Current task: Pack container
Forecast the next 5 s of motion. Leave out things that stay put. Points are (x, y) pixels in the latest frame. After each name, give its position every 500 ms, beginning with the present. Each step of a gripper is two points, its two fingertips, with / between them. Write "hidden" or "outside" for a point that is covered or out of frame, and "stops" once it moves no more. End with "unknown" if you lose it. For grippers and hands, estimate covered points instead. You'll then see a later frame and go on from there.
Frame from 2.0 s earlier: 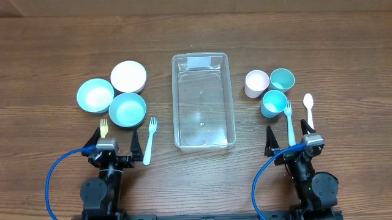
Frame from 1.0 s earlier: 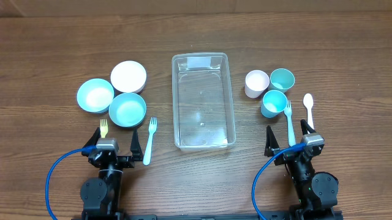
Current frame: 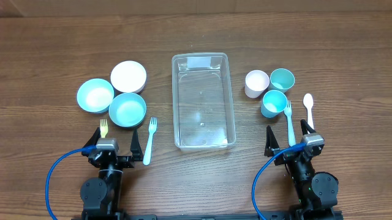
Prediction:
teal bowl: (127, 110) (127, 110) (127, 110) (127, 110) (127, 110) (127, 110) (127, 110) (127, 110) (127, 110) (126, 109) (168, 91)
robot's left gripper: (101, 129)/(134, 129) (101, 129)/(134, 129) (101, 129)/(134, 129) (101, 129)/(134, 129) (89, 102)/(129, 106) (123, 94)/(153, 100) (136, 106)/(156, 110) (136, 109)/(151, 112) (139, 107)/(149, 108) (142, 114)/(142, 114) (197, 81)/(197, 81)

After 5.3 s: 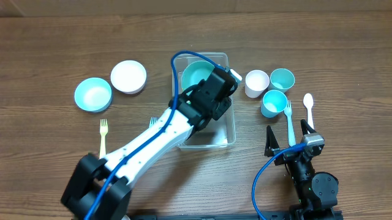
white bowl: (129, 77) (129, 77) (129, 77) (129, 77) (129, 77) (129, 77) (129, 77) (128, 66) (139, 46) (169, 59) (192, 69)
robot's left gripper: (216, 92)/(216, 92) (206, 89)/(206, 89) (194, 74)/(212, 88) (120, 75)/(143, 79) (139, 78)/(147, 84) (142, 81)/(145, 83) (142, 83)/(146, 85) (142, 85)/(142, 85) (193, 60)/(193, 60) (214, 91)/(214, 91) (204, 82)/(204, 82)

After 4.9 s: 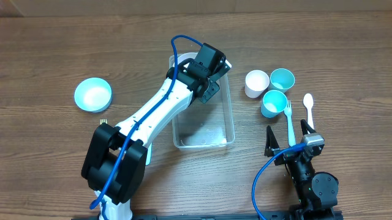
white bowl: (192, 69) (193, 70) (197, 80) (197, 80) (197, 80) (197, 80) (197, 80) hidden hidden (197, 80) (197, 80)
light blue bowl: (93, 95) (93, 95) (93, 95) (93, 95) (93, 95) (93, 95) hidden (196, 62) (197, 70) (197, 79) (197, 79)
robot's left gripper: (204, 82)/(204, 82) (205, 83)/(205, 83) (189, 61)/(203, 71) (103, 89)/(122, 87) (99, 97)/(118, 96) (111, 100)/(115, 100) (141, 59)/(141, 59) (216, 79)/(216, 79) (211, 79)/(212, 81) (123, 46)/(162, 46) (80, 62)/(119, 49)

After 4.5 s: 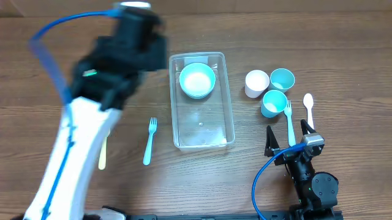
blue cup: (274, 104) (274, 104) (274, 104) (274, 104) (274, 104) (274, 104) (273, 105) (271, 108) (231, 93) (206, 95) (187, 103)
robot's left gripper: (123, 46)/(162, 46) (80, 62)/(119, 49) stops
robot's right gripper: (269, 127)/(301, 121) (269, 127)/(301, 121) (269, 127)/(301, 121) (284, 118)/(320, 116) (264, 103)/(295, 103) (284, 95)/(303, 101) (284, 108)/(290, 110) (282, 107)/(283, 108) (250, 82)/(250, 82) (205, 97)/(205, 97) (199, 99)/(200, 99)

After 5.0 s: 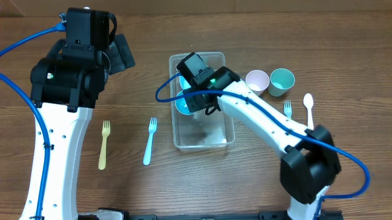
green cup: (281, 82) (281, 82) (281, 82) (281, 83) (279, 85) (281, 82) (269, 76) (200, 98) (191, 105) stops
robot's right gripper: (199, 99)/(200, 99) (199, 100)/(200, 100) (194, 105)/(205, 101) (261, 60)/(279, 63) (286, 87)/(297, 92) (290, 90)/(290, 90) (290, 68)/(290, 68) (211, 92)/(211, 92) (193, 101)/(209, 95) (266, 67)/(283, 71) (262, 86)/(263, 86)

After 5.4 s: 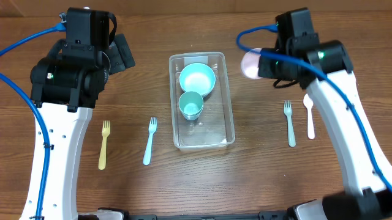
pale pink cup: (255, 64) (213, 87) (191, 100) stops
robot's right gripper: (266, 67)/(266, 67) (206, 94)/(206, 94) (204, 94)/(204, 94) (203, 96)/(204, 96) (263, 86)/(292, 85) (286, 120)/(310, 127) (277, 137)/(298, 144) (271, 127)/(291, 134) (284, 121)/(296, 126) (278, 122)/(288, 125) (284, 126)/(287, 127)

